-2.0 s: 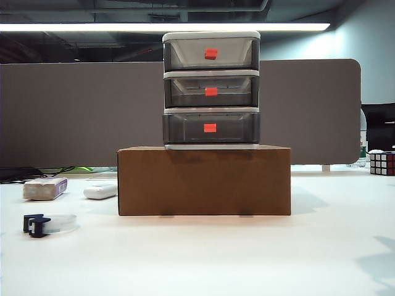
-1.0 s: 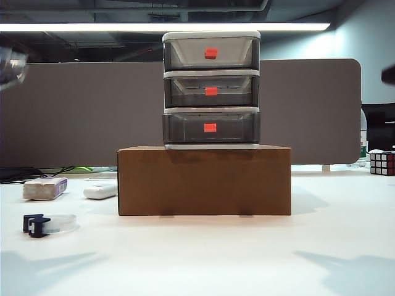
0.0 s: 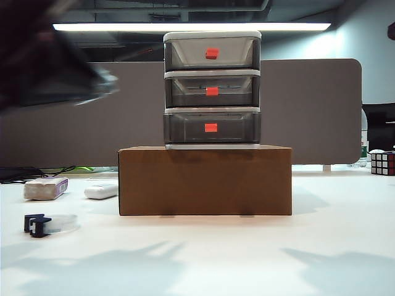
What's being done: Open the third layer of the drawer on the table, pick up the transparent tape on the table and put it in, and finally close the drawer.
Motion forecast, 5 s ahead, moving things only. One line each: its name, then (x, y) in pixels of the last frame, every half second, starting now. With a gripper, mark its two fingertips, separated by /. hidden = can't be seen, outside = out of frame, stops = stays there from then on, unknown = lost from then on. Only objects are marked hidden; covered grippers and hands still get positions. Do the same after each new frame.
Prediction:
robot's left gripper: (108, 90)/(116, 86) (180, 95)/(189, 92) (215, 123)/(225, 121) (206, 125)/(221, 123) (200, 138)/(223, 139) (194, 139)/(216, 137) (197, 134)/(219, 132) (197, 133)/(219, 130) (198, 134)/(218, 131) (205, 133)/(212, 132) (209, 132)/(210, 132)
robot's right gripper: (391, 28)/(391, 28) (344, 25)/(344, 25) (296, 58)/(296, 58) (288, 48)/(288, 48) (288, 47)/(288, 47) (288, 47)/(288, 47) (288, 47)/(288, 47) (288, 47)/(288, 47) (288, 47)/(288, 47) (285, 47)/(285, 47) (247, 66)/(247, 66)

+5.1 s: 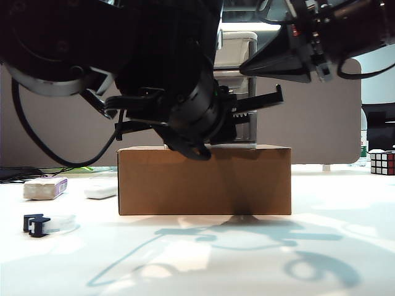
transparent tape with dark cutter: (50, 225) (50, 225) (50, 225) (50, 225) (50, 225) (50, 225) (50, 225) (50, 225) (50, 225) (56, 197) (68, 132)
robot's left gripper: (209, 132)/(210, 132) (212, 134)/(213, 134) (205, 148)/(207, 148) (51, 73)/(79, 75) (3, 145)/(10, 144) (11, 177)/(41, 183) (13, 217)/(46, 227) (33, 223)/(64, 235) (45, 222)/(69, 235) (56, 226)/(68, 232) (71, 130)/(83, 130)
robot's right gripper: (241, 68)/(241, 68) (235, 61)/(235, 61) (236, 62)/(236, 62) (235, 62)/(235, 62) (234, 62)/(234, 62) (235, 71)/(235, 71) stops

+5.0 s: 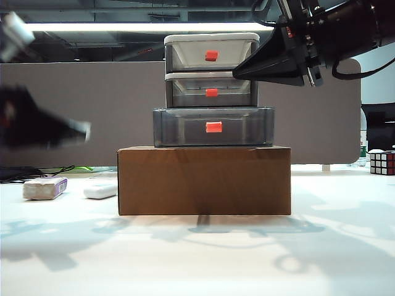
transparent tape with dark cutter: (67, 134) (115, 64) (189, 86) (218, 106) (212, 130) (217, 135) stops
robot's left gripper: (70, 134)/(82, 134) (129, 57)/(137, 56) (193, 87)/(203, 90) (214, 103)/(231, 107) (212, 80)/(229, 80) (182, 94)/(182, 93) (184, 122)/(184, 122) (189, 132)/(189, 132) (191, 112)/(191, 112) (64, 54)/(64, 53) outside
robot's right gripper: (235, 72)/(235, 72) (235, 72)/(235, 72) (234, 71)/(234, 71) (234, 71)/(234, 71) (234, 71)/(234, 71) (233, 64)/(233, 64) (241, 14)/(241, 14) outside outside outside outside

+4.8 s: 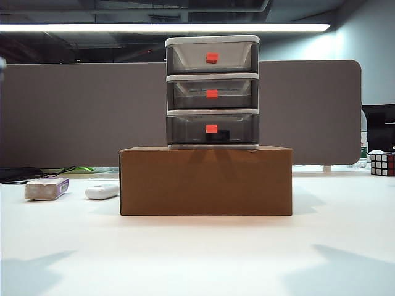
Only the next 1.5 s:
robot's left gripper: outside (9, 128)/(10, 128) outside outside

